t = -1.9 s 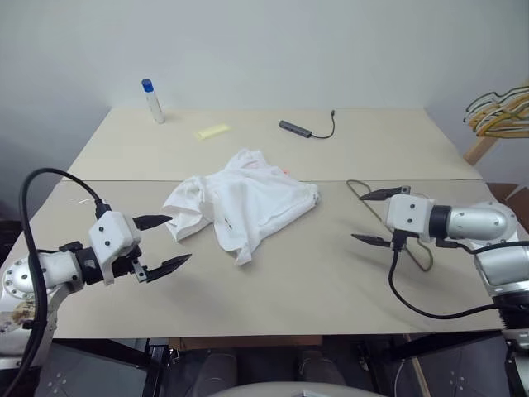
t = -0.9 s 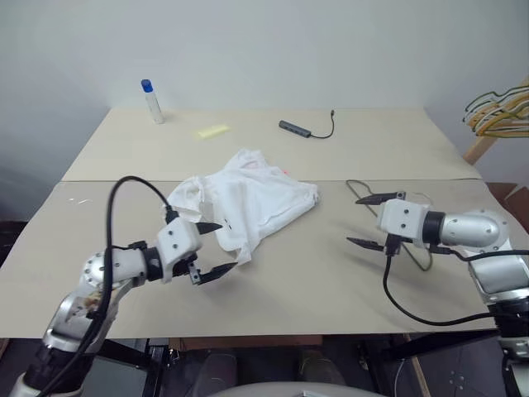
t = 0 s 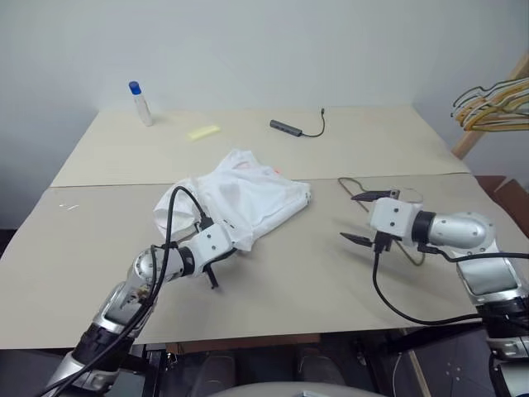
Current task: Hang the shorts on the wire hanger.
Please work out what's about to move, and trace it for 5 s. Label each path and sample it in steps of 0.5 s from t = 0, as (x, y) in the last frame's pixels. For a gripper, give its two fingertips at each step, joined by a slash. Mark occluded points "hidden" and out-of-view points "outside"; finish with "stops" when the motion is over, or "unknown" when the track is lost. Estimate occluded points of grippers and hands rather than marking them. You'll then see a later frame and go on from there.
white shorts: (231, 200) (232, 201) (245, 198) (258, 194) (268, 194) (267, 179) (254, 176) (255, 219) (252, 246) (248, 259) (247, 264)
green wire hanger: (387, 213) (383, 212) (382, 211) (382, 211) (374, 207) (381, 210) (375, 208) (372, 207) (377, 209) stops
left gripper: (234, 246)/(237, 249) (208, 238)/(208, 244) (210, 221)/(211, 226) (211, 203)/(213, 207) (213, 189)/(216, 192) (206, 136)/(207, 139) (181, 163)/(182, 168) (183, 270)/(182, 276) (175, 315)/(174, 323) (176, 328)/(172, 358) (174, 239)/(180, 284)
right gripper: (350, 198)/(340, 233) (313, 191)/(309, 223) (326, 195)/(323, 217) (339, 198)/(337, 210) (352, 216)/(351, 220) (326, 154)/(325, 159) (326, 172)/(325, 176) (326, 229)/(328, 233) (332, 266)/(335, 270) (336, 272)/(347, 298) (372, 213)/(360, 241)

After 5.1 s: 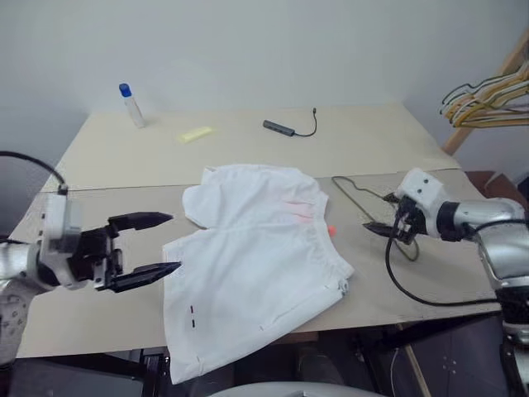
white shorts: (247, 265) (240, 268) stops
green wire hanger: (381, 210) (368, 204) (364, 202) (358, 203) (325, 149) (260, 145) (248, 150) (246, 150) (228, 137) (222, 139) (233, 145)
left gripper: (174, 217)/(182, 264) (212, 230)/(215, 279) (215, 237)/(217, 286) (217, 218)/(227, 261) (239, 189)/(255, 196) (246, 167)/(262, 169) (243, 149)/(247, 150) (233, 151)/(235, 152) (206, 135)/(210, 137) (192, 135)/(195, 139) (204, 142)/(207, 145)
right gripper: (381, 198)/(362, 225) (384, 213)/(364, 226) (378, 217)/(364, 230) (371, 225)/(368, 227) (340, 188)/(336, 190) (290, 189)/(288, 192) (282, 194)/(279, 198) (290, 193)/(283, 205) (312, 195)/(298, 225) (296, 219)/(300, 238) (279, 227)/(281, 242)

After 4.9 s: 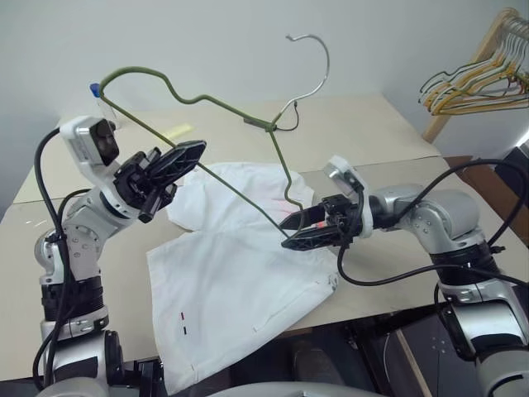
white shorts: (236, 268) (236, 268) (237, 268) (238, 267) (232, 269) (232, 269) (232, 269) (238, 267) (251, 259) (250, 237) (239, 252)
green wire hanger: (233, 144) (231, 147) (288, 174) (345, 200) (373, 235) (365, 235) (355, 238) (342, 222) (333, 198) (312, 160) (269, 184)
left gripper: (204, 141)/(207, 145) (204, 144)/(207, 147) (211, 175)/(218, 192) (217, 207)/(229, 237) (225, 212)/(237, 244) (225, 217)/(237, 249) (227, 222)/(238, 255) (229, 223)/(242, 256) (231, 223)/(245, 256) (193, 145)/(219, 170) (166, 98)/(186, 141)
right gripper: (279, 227)/(281, 244) (279, 230)/(280, 233) (325, 247)/(325, 250) (370, 264)/(370, 267) (396, 286)/(397, 289) (388, 285)/(389, 288) (385, 290)/(385, 294) (369, 272)/(369, 275) (355, 245)/(355, 248) (341, 219)/(341, 222) (319, 223)/(318, 227)

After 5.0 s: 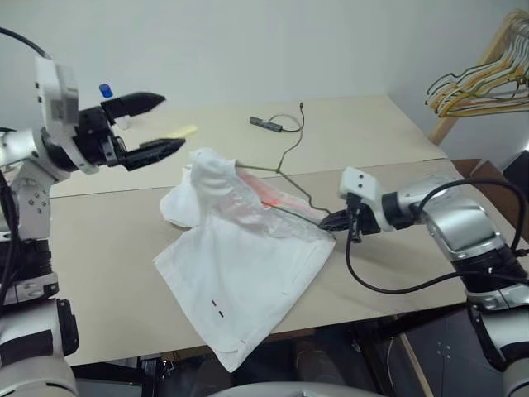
white shorts: (239, 252) (226, 261) (222, 265) (221, 265) (219, 262) (218, 261) (219, 261) (229, 256) (238, 253) (246, 245) (244, 242)
green wire hanger: (269, 184) (242, 198) (236, 207) (233, 208) (226, 189) (223, 177) (223, 183) (222, 181) (222, 186) (222, 192) (225, 189)
left gripper: (166, 98)/(186, 141) (189, 163)/(187, 205) (198, 190)/(198, 209) (195, 196)/(198, 208) (186, 183)/(191, 192) (181, 175)/(187, 184) (179, 181)/(185, 191) (179, 180)/(185, 190) (179, 184)/(185, 194) stops
right gripper: (319, 223)/(318, 227) (303, 227)/(302, 231) (299, 232)/(298, 235) (294, 217)/(292, 228) (315, 205)/(307, 224) (308, 210)/(297, 229) (294, 217)/(289, 225) (307, 210)/(306, 213) (317, 202)/(317, 205) (318, 185)/(318, 188) (294, 173)/(292, 180)

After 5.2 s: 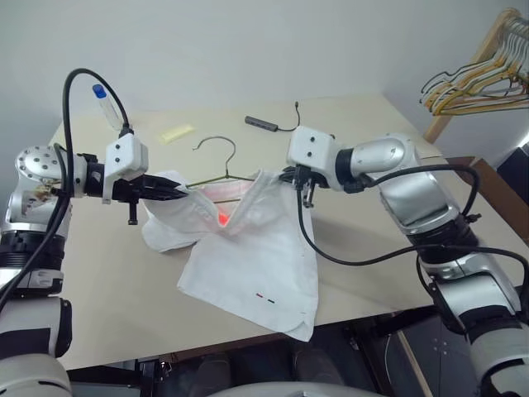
white shorts: (242, 241) (243, 244) (244, 246) (245, 247) (268, 237) (366, 216) (467, 189) (499, 200) (496, 205) (492, 210) (485, 219)
green wire hanger: (227, 188) (229, 188) (232, 189) (238, 188) (282, 176) (422, 163) (526, 132) hidden hidden hidden hidden
left gripper: (183, 184)/(188, 194) (185, 184)/(191, 194) (187, 184)/(194, 194) (189, 174)/(197, 191) (189, 135)/(200, 177) (190, 135)/(206, 173) (203, 139)/(219, 178) (202, 143)/(219, 183) (202, 140)/(217, 183) (201, 136)/(216, 182) (180, 167)/(199, 203)
right gripper: (282, 170)/(279, 178) (283, 174)/(278, 182) (283, 180)/(275, 191) (286, 186)/(277, 197) (320, 192)/(316, 197) (431, 191)/(428, 196) (510, 156)/(508, 160) outside outside outside outside

